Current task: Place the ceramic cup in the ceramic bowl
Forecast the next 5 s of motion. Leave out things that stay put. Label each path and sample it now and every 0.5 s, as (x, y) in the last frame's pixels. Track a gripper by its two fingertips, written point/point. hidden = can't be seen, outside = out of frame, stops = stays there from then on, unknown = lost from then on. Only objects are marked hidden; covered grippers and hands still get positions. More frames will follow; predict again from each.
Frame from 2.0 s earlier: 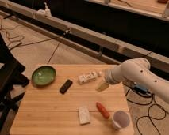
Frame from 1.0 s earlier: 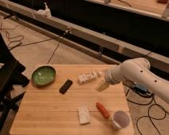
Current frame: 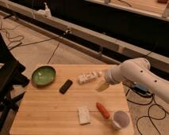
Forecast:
white ceramic cup: (121, 121) (121, 121) (121, 121) (121, 121) (121, 121) (121, 121) (121, 121) (120, 118) (119, 107) (116, 91) (106, 78)
robot's right gripper: (97, 89)/(104, 72) (102, 96)/(107, 77) (110, 101)/(114, 82) (120, 108)/(123, 89) (125, 114)/(129, 95) (124, 118)/(128, 99) (121, 120)/(125, 102) (121, 114)/(122, 107) (121, 102)/(122, 101) (120, 85)/(120, 84) (109, 73)/(109, 72)

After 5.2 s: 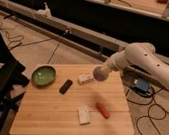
white ceramic cup: (100, 74) (88, 69) (75, 64) (64, 61) (58, 61) (53, 62) (50, 64) (48, 66) (45, 70) (45, 73) (45, 73)
robot's right gripper: (102, 69)/(103, 68) (89, 64)/(90, 63) (76, 61)/(76, 60) (66, 57)/(66, 56) (59, 58)/(60, 57) (54, 59)/(55, 59) (54, 60)/(55, 59) (51, 61)/(51, 60) (48, 66)/(48, 65) (47, 71)/(49, 67) (46, 73)/(51, 64)

